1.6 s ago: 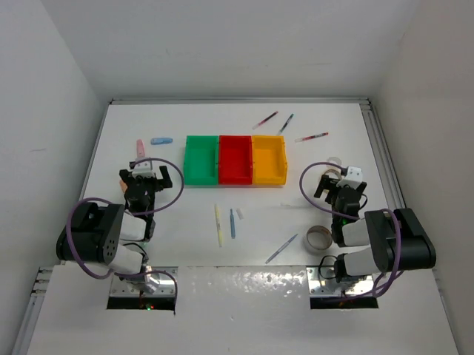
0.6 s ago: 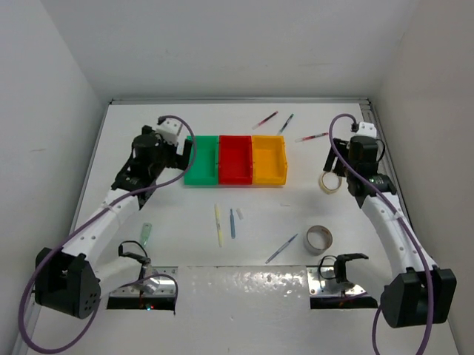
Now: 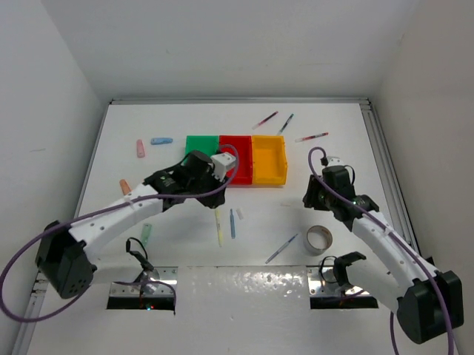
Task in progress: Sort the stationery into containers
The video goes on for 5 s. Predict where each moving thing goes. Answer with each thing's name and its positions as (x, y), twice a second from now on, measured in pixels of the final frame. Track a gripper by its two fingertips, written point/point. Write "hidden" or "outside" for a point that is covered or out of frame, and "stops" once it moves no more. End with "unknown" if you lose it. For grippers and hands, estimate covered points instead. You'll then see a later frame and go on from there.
blue marker: (233, 223) (233, 224) (233, 224) (234, 223) (236, 217) (230, 168) (216, 154) hidden (176, 162) stops
clear marker cap: (240, 214) hidden hidden (250, 221) (261, 241) (269, 256) (270, 257) (270, 257) hidden hidden hidden
robot's left gripper: (220, 198)/(224, 202) (225, 221)/(232, 223) (227, 224)/(237, 227) (234, 222)/(235, 222) (236, 215)/(238, 215) (228, 173)/(229, 173) (194, 157)/(196, 157) (179, 166)/(181, 166) (174, 163)/(176, 163) stops
robot's right gripper: (304, 199)/(315, 200) (295, 212)/(304, 211) (301, 215)/(311, 214) (306, 215)/(318, 215) (295, 221)/(306, 219) (285, 220)/(294, 223) (273, 234)/(282, 238) (264, 233)/(273, 239) (262, 243)/(271, 248) (263, 247)/(272, 252) (268, 249)/(277, 254)

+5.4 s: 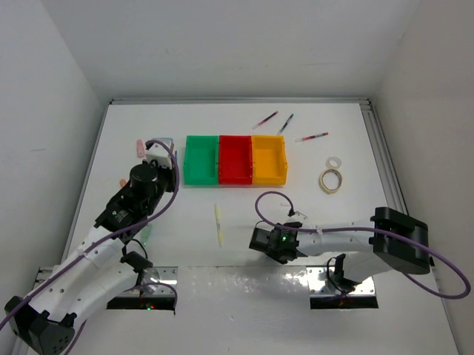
blue marker: (176, 164) (175, 164) (175, 164) (175, 164) (175, 164) (176, 164) (191, 170) (213, 145) (232, 130) (240, 125) (243, 124)
robot's left gripper: (174, 166)/(176, 166) (173, 167)/(175, 167) (172, 166)/(173, 167) (171, 166)/(173, 166) (171, 166)/(173, 167) (171, 166)/(173, 167) (193, 170)/(194, 171) (217, 143)/(219, 144) (235, 128)/(236, 129) (244, 125)/(244, 126) (244, 122)/(245, 123)
robot's right gripper: (268, 250)/(275, 254) (257, 243)/(266, 246) (266, 244)/(273, 247) (265, 247)/(271, 248) (265, 249)/(271, 251) (265, 248)/(267, 248) (250, 198)/(251, 198) (254, 140)/(255, 139) (251, 92)/(252, 92) (250, 86)/(251, 86) (243, 93)/(244, 93)

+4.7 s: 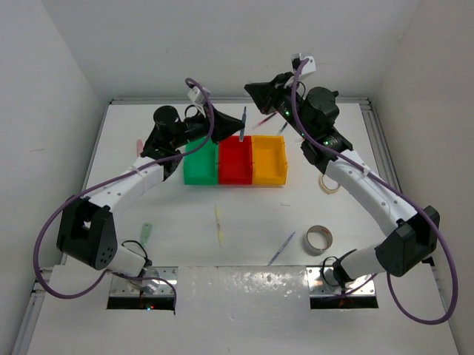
blue marker: (243, 124) (243, 124) (242, 124) (242, 125) (242, 126) (242, 126) (244, 132) (245, 136) (245, 138) (239, 124) (239, 117)
clear marker cap: (249, 85) (247, 90) (245, 95) (245, 98) (246, 99) (244, 107) (246, 114) (248, 117) (248, 120) (242, 109) (240, 101)
robot's left gripper: (244, 124)/(245, 125) (244, 123)/(244, 123) (243, 123)/(244, 124) (243, 124)/(244, 125) (242, 126)/(243, 127) (243, 125)/(243, 126) (244, 128)/(245, 129) (245, 132)/(245, 133) (245, 135)/(246, 135) (239, 123)/(240, 124) (238, 116)/(239, 117)
robot's right gripper: (249, 84)/(250, 84) (243, 97)/(244, 97) (244, 95)/(245, 95) (246, 94)/(247, 94) (246, 99)/(247, 99) (245, 105)/(246, 105) (245, 113)/(246, 113) (247, 119)/(248, 119) (248, 122)/(249, 122) (241, 127)/(248, 124) (244, 132)/(251, 128)

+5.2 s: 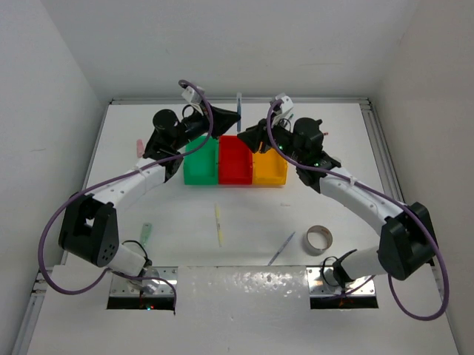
blue marker: (239, 115) (240, 115) (239, 115) (239, 116) (237, 123) (239, 127) (241, 127) (248, 140) (249, 143) (243, 135) (248, 141)
clear marker cap: (239, 98) (240, 99) (239, 99) (240, 100) (240, 108) (243, 112) hidden hidden hidden (242, 119) (248, 125)
robot's left gripper: (239, 114)/(240, 115) (241, 118)/(242, 118) (241, 117)/(244, 119) (244, 118)/(245, 119) (239, 124)/(241, 125) (242, 128)/(244, 129) (244, 126)/(245, 127) (250, 139)/(252, 140) (251, 142)/(252, 143) (246, 135)/(247, 136) (240, 126)/(253, 142)
robot's right gripper: (239, 133)/(246, 129) (238, 130)/(240, 128) (236, 130)/(237, 129) (235, 132)/(239, 130) (259, 110)/(265, 106) (235, 113)/(245, 108) (240, 107)/(242, 107) (246, 123)/(248, 122) (246, 125)/(247, 124) (240, 128)/(242, 128) (248, 132)/(248, 132)

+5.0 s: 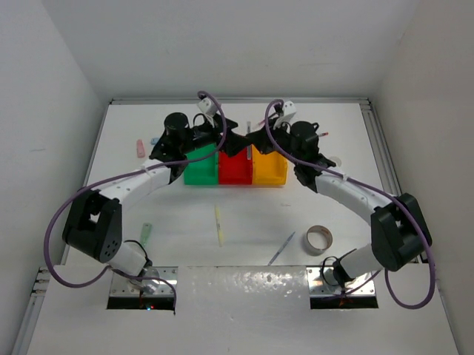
blue marker: (249, 142) (269, 149) (268, 163) (264, 159) (264, 162) (262, 163) (269, 163) hidden (278, 166) stops
clear marker cap: (249, 126) hidden hidden hidden hidden hidden hidden hidden (277, 155) stops
robot's left gripper: (239, 125)/(252, 141) (213, 124)/(233, 134) (208, 124)/(229, 134) (207, 122)/(228, 132) (207, 123)/(228, 133) (207, 120)/(228, 131) (205, 122)/(226, 131) (203, 129)/(225, 137) (211, 143)/(233, 153) (213, 163)/(233, 176) (211, 165)/(231, 178)
robot's right gripper: (249, 134)/(250, 133) (271, 142)/(272, 142) (268, 157)/(269, 157) (265, 154)/(266, 154) (265, 158)/(266, 158) (262, 156)/(267, 156) (264, 135)/(274, 135) (280, 213)/(295, 213) (281, 232)/(297, 234) (283, 237)/(292, 240) (288, 238)/(289, 238)

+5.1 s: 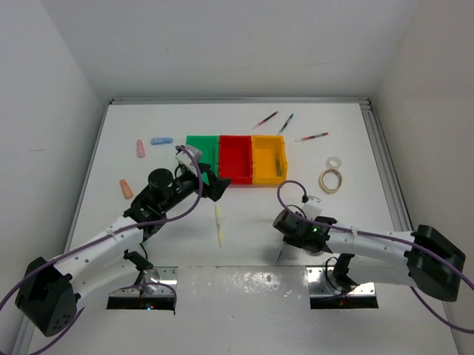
thin blue pen: (284, 247) (256, 194) (233, 185) (219, 182) (208, 180) hidden hidden hidden hidden (215, 177) (225, 175)
robot's left gripper: (212, 166)/(232, 180) (229, 184)/(240, 204) (230, 183)/(240, 196) (231, 184)/(233, 185) (212, 181)/(214, 181) (201, 172)/(204, 173) (196, 170)/(198, 170) (195, 169)/(197, 170) (196, 170)/(198, 170) (223, 178)/(224, 179) (235, 176)/(236, 177)
robot's right gripper: (288, 236)/(289, 236) (255, 177)/(256, 177) (232, 171)/(233, 171) (223, 172)/(226, 172) (285, 185)/(294, 193) (282, 194)/(286, 200) (283, 199)/(285, 206) (286, 201)/(289, 207) (288, 206)/(288, 206) (260, 144)/(260, 144) (237, 129)/(238, 129)

